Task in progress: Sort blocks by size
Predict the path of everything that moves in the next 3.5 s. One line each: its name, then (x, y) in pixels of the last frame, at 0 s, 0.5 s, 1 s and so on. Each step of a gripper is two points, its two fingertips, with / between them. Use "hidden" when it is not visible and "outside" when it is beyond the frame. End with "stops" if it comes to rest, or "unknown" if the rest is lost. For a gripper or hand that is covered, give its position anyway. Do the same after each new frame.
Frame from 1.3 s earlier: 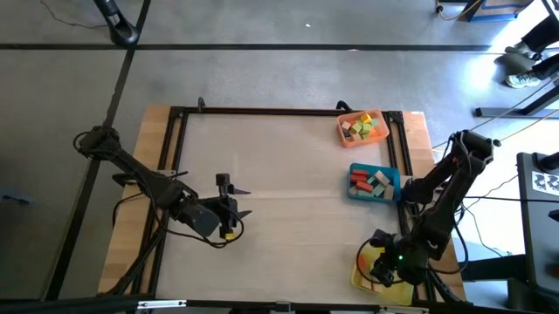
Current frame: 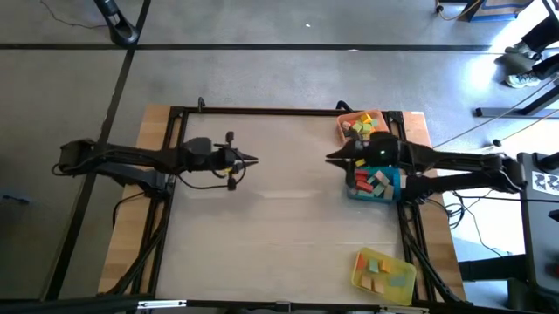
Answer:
robot's left gripper: (258, 162)/(258, 163) (249, 161)/(249, 162) (238, 172)/(238, 173) (226, 170)/(226, 171) (225, 174)/(225, 175) stops
robot's right gripper: (325, 162)/(326, 158) (340, 151)/(340, 150) (351, 162)/(351, 161) (359, 160)/(359, 159) (351, 161)/(352, 160) stops

